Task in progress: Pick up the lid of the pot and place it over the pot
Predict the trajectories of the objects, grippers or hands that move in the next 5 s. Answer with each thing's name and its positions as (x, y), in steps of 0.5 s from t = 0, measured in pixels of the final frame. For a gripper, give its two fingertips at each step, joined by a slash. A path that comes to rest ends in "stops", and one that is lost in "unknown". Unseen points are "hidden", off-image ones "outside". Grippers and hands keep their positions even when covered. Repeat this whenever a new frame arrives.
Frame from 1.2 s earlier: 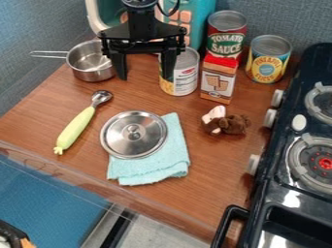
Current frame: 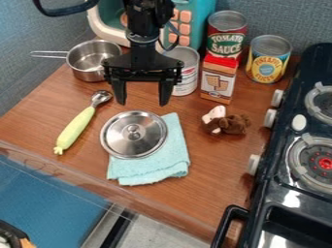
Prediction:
round steel pot lid: (134, 135) (134, 135) (134, 135) (134, 135) (133, 135) (133, 135) (136, 95) (126, 53) (113, 38) (102, 32) (99, 43)
black robot gripper: (122, 105)/(163, 106) (111, 118)/(152, 119) (106, 128)/(147, 129) (111, 131)/(146, 131) (118, 134)/(143, 134) (126, 138)/(140, 137) (130, 99)/(142, 97) (119, 57)/(132, 55) (107, 41)/(119, 38) (97, 36)/(108, 32) (94, 46)/(105, 42)

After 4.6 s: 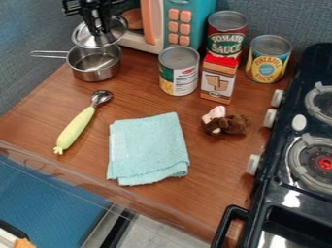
round steel pot lid: (100, 32) (99, 44) (99, 45) (98, 47) (98, 48) (97, 49) (96, 52) (95, 54) stops
black robot gripper: (95, 35)/(106, 32) (94, 46)/(105, 43) (93, 48)/(104, 45) (93, 50)/(104, 47) (92, 51)/(104, 48) (91, 52)/(103, 49) (88, 55)/(102, 52) (82, 57)/(101, 54) (76, 61)/(108, 55) (88, 64)/(125, 59) (95, 66)/(135, 62)

